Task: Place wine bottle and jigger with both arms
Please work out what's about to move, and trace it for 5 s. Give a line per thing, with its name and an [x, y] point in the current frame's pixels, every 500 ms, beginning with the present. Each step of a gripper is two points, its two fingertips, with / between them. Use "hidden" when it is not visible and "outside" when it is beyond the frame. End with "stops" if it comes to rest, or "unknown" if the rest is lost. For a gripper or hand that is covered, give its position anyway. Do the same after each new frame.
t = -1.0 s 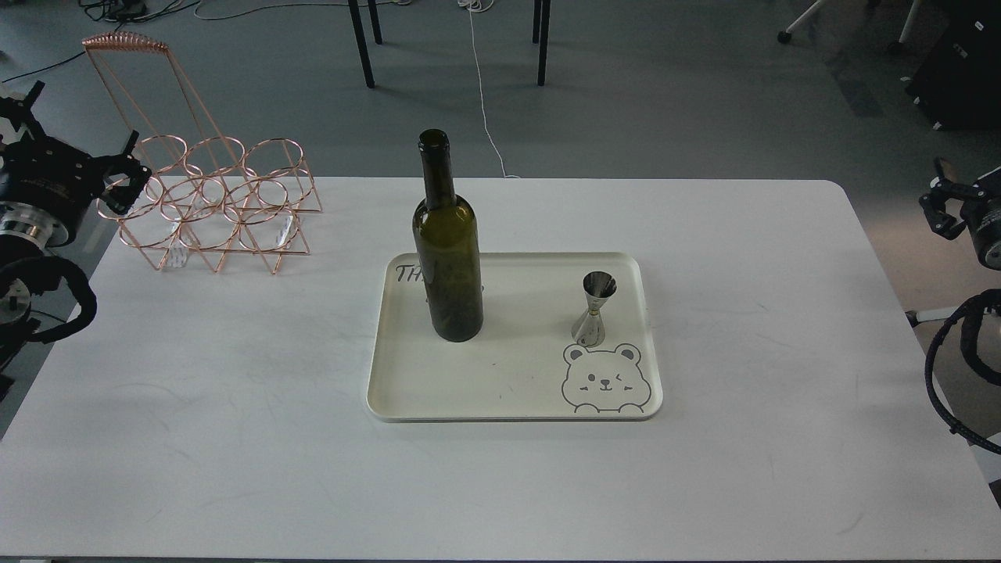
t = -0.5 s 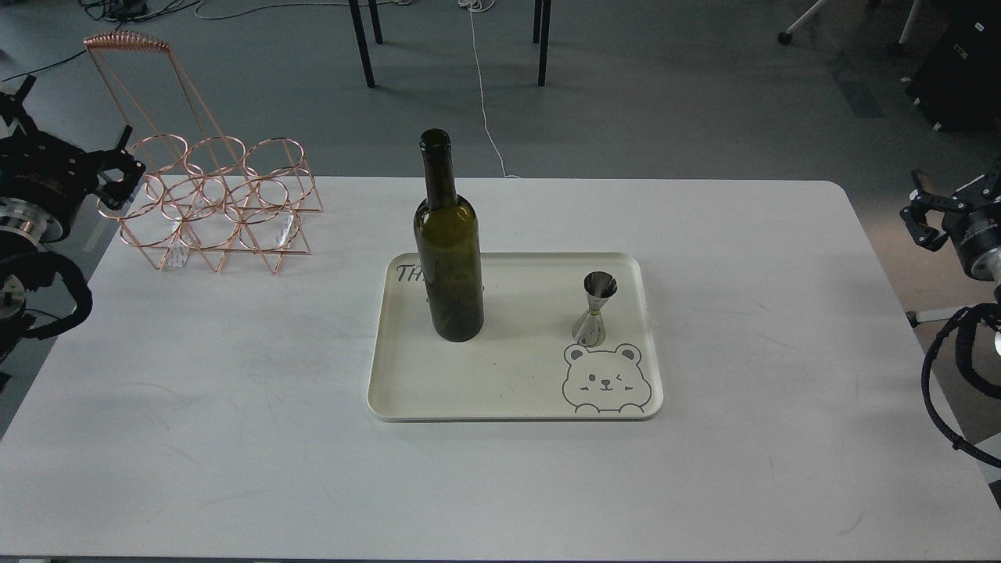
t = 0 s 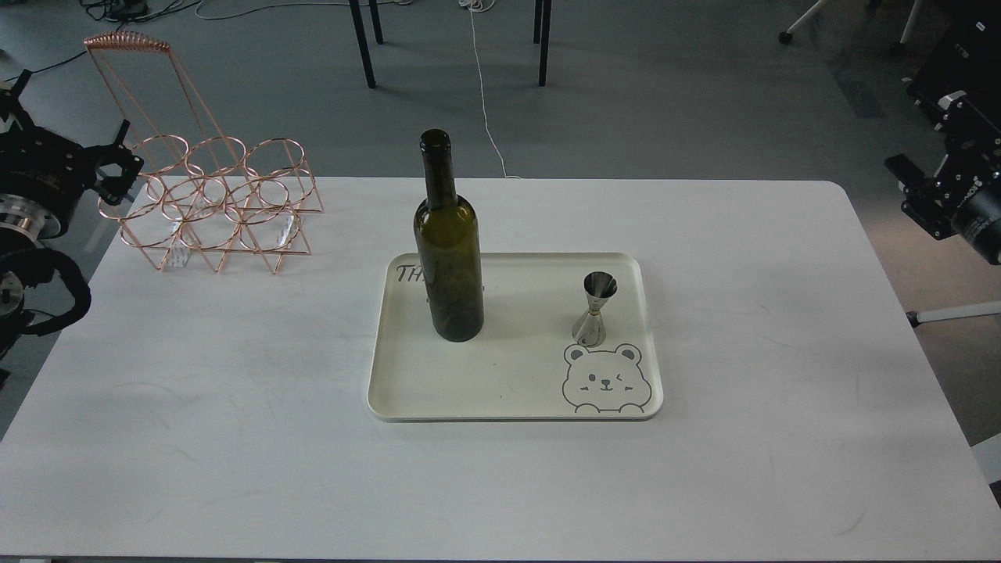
steel jigger: [594, 308] [594, 308] [594, 308] [597, 302] [600, 293] [604, 285] [737, 260] [789, 296] [784, 306] stops
robot's left gripper: [31, 79]/[121, 121] [24, 74]/[115, 116] [10, 69]/[104, 110] [6, 69]/[101, 110] [6, 69]/[100, 110] outside/[92, 108] outside/[78, 100] outside/[78, 95] outside/[73, 93] outside/[70, 89] outside/[110, 87]
robot's right gripper: [931, 87]/[895, 152] [776, 218]/[811, 219] [670, 295]/[708, 267] [603, 312]/[629, 287] [581, 305]/[593, 295] [594, 286]/[594, 286] [743, 259]/[744, 258] [779, 294]/[789, 292] [770, 313]/[798, 304] [842, 336]/[895, 324] [988, 100]/outside

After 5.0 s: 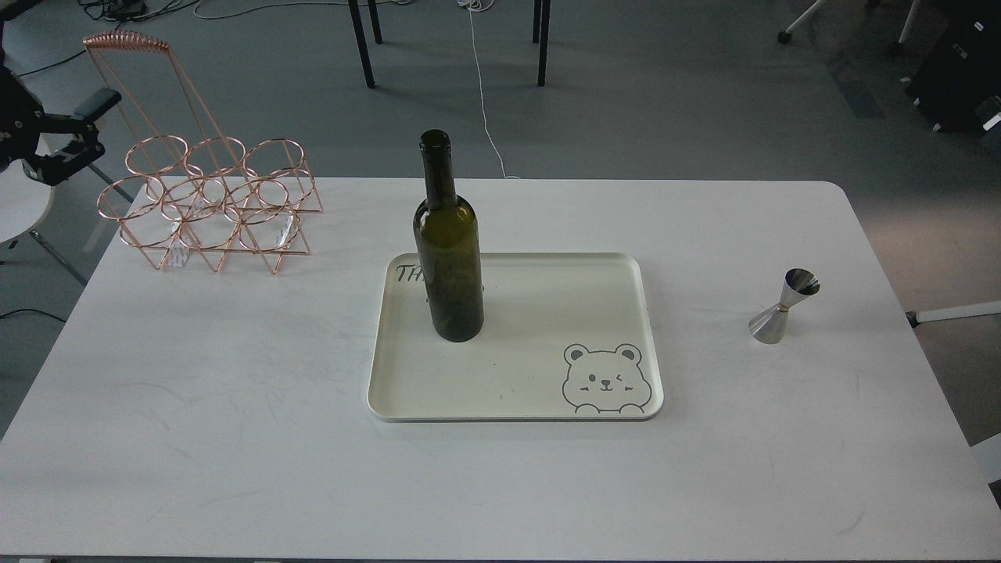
dark green wine bottle: [449, 250] [449, 250] [449, 250] [453, 248] [440, 226] [252, 101] [209, 111] [216, 117] [242, 157] [242, 174] [242, 177]
robot's left gripper: outside/[114, 88] [303, 137]/[261, 141] [431, 206]/[383, 167] [475, 165]/[458, 153] [464, 116]/[453, 109] outside outside outside [246, 55]/[223, 49] [262, 71]/[202, 60] outside
robot's right gripper: [991, 94]/outside outside outside/[995, 42] outside/[998, 38] outside/[999, 37] outside/[998, 37] outside/[996, 35] outside/[996, 34] outside/[997, 33] outside/[998, 31] outside

